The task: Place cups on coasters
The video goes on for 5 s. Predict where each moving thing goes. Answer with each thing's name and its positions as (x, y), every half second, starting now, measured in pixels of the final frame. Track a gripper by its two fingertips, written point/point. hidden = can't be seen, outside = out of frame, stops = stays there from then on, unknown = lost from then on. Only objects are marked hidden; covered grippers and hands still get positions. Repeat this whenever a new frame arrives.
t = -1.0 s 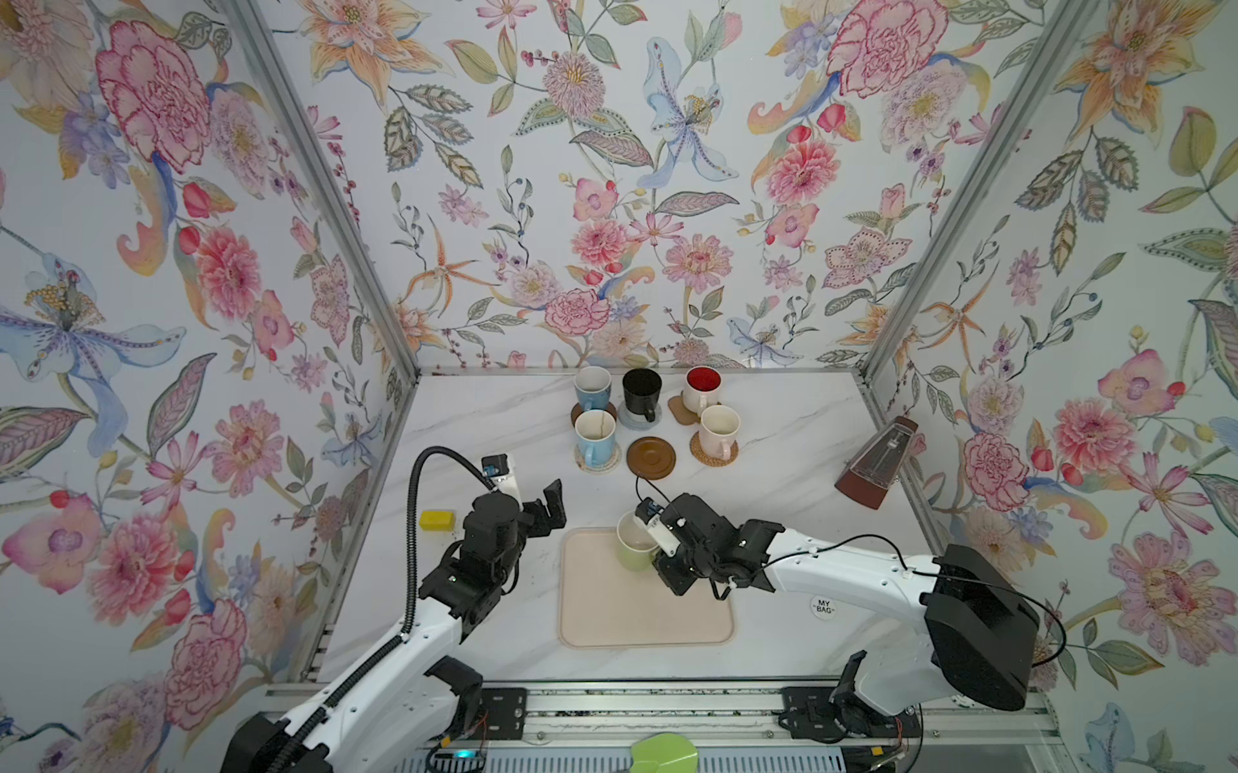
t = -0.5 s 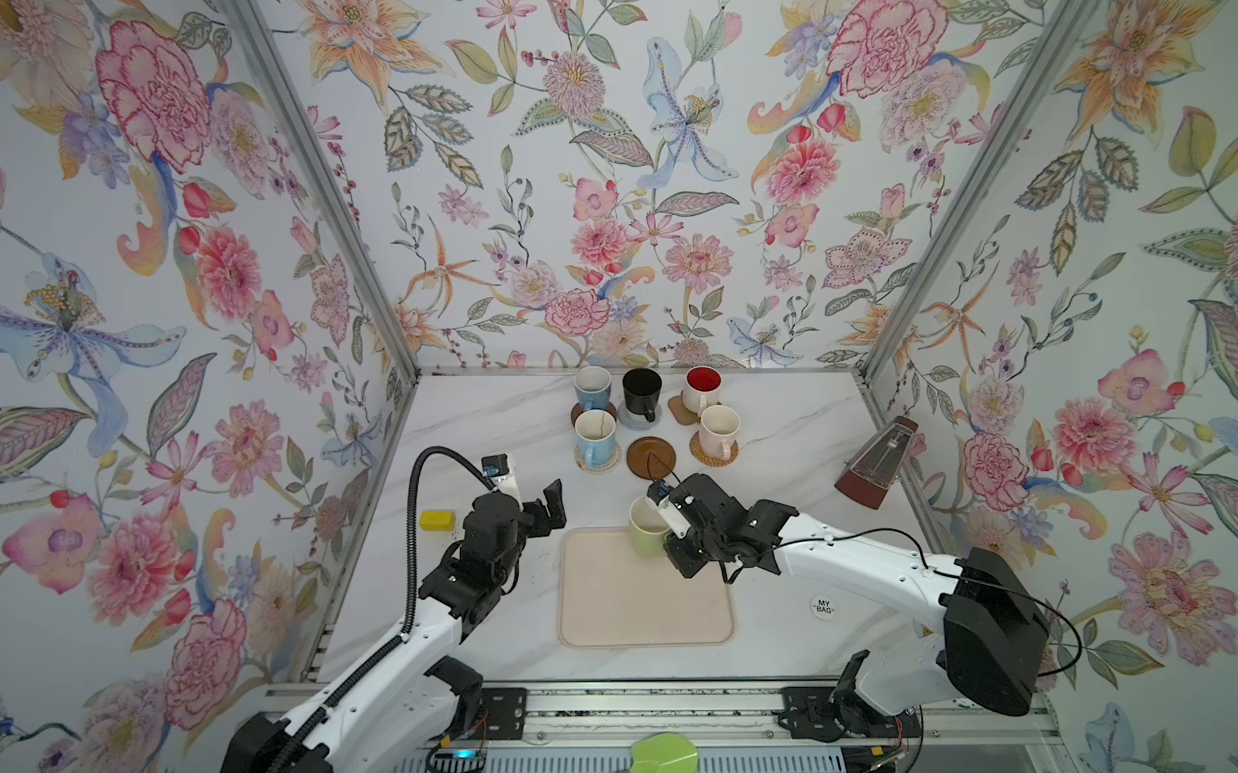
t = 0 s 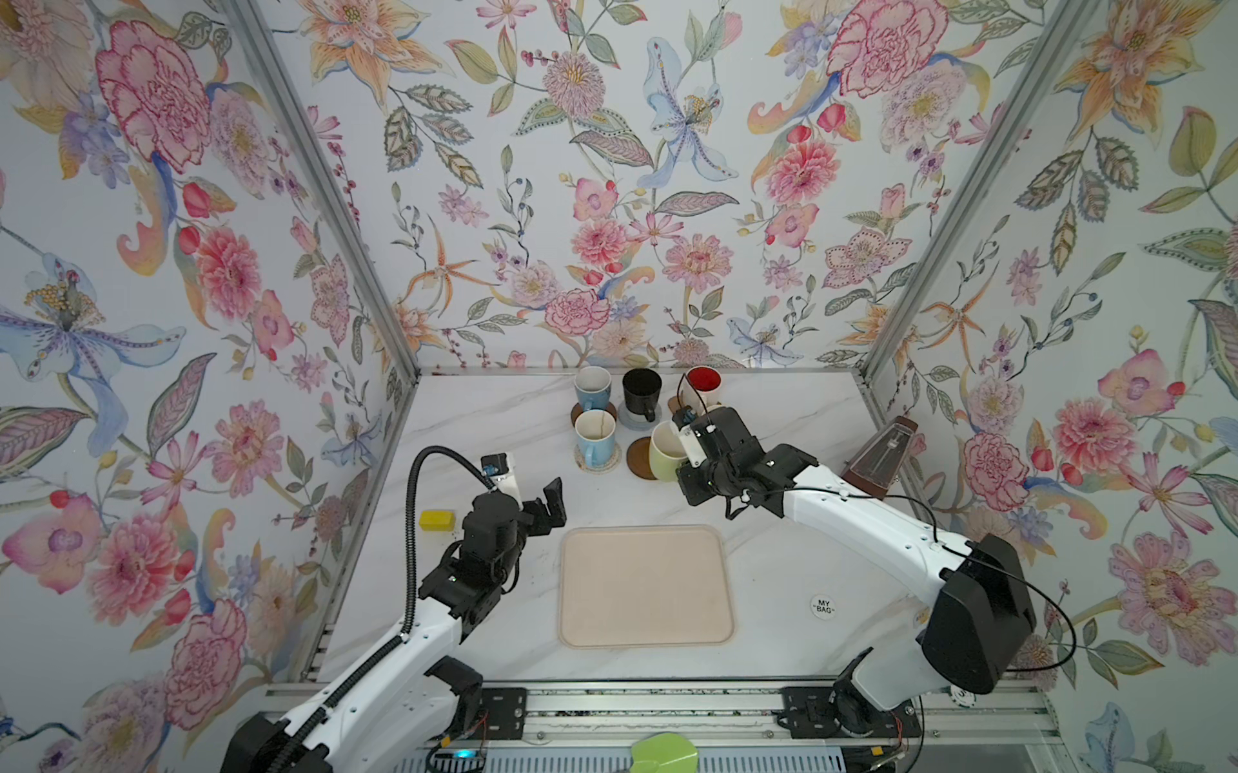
robot's right gripper: (681, 476)/(687, 473) (680, 462)/(685, 460) (675, 456)/(680, 454) (670, 455)/(675, 453) (667, 456)/(672, 453) (664, 453)/(669, 451) (663, 457)/(668, 455) (662, 457)/(668, 455) (657, 454)/(669, 450) (646, 453)/(679, 442) (648, 441)/(691, 428)

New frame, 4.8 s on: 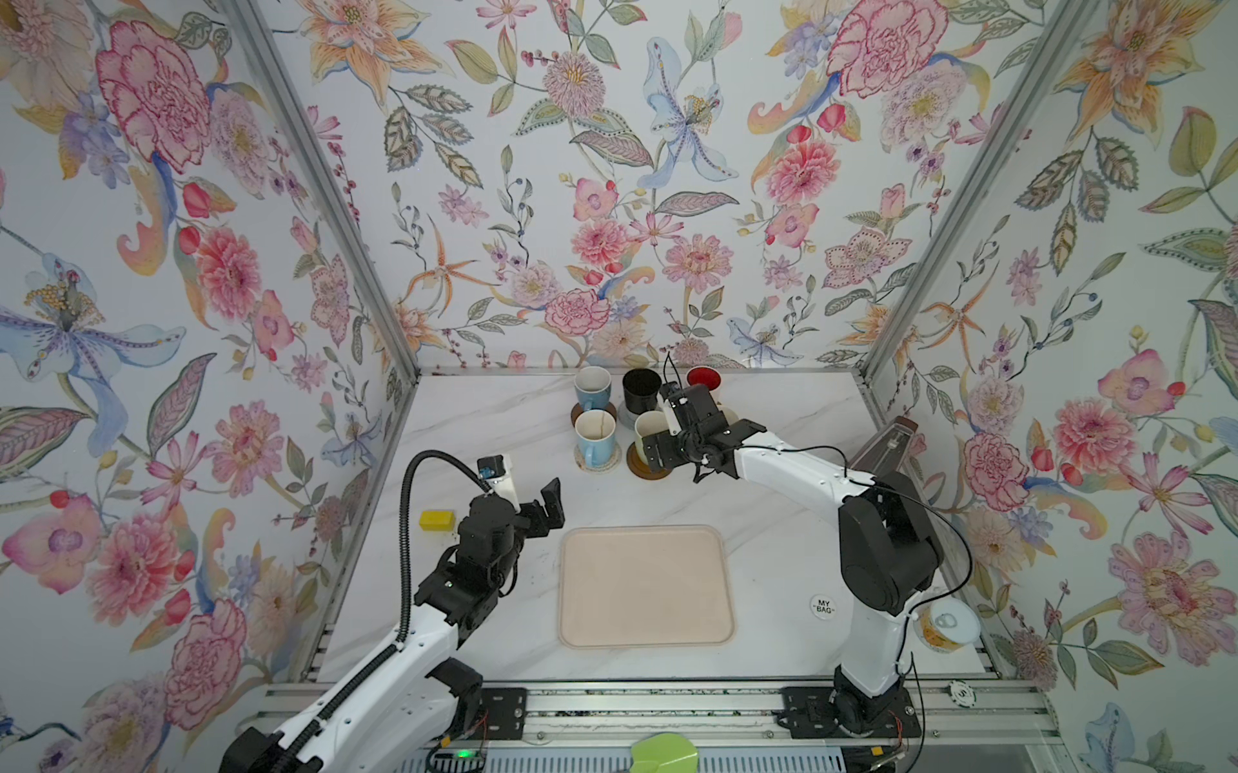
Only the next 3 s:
robot's left gripper: (508, 486)/(557, 481) (503, 484)/(553, 479) (451, 479)/(505, 465) (425, 471)/(478, 454) (425, 463)/(478, 450) (444, 484)/(493, 476) unknown
robot's right gripper: (645, 450)/(687, 437) (686, 428)/(735, 417) (812, 459)/(867, 469) (814, 476)/(865, 486) stops

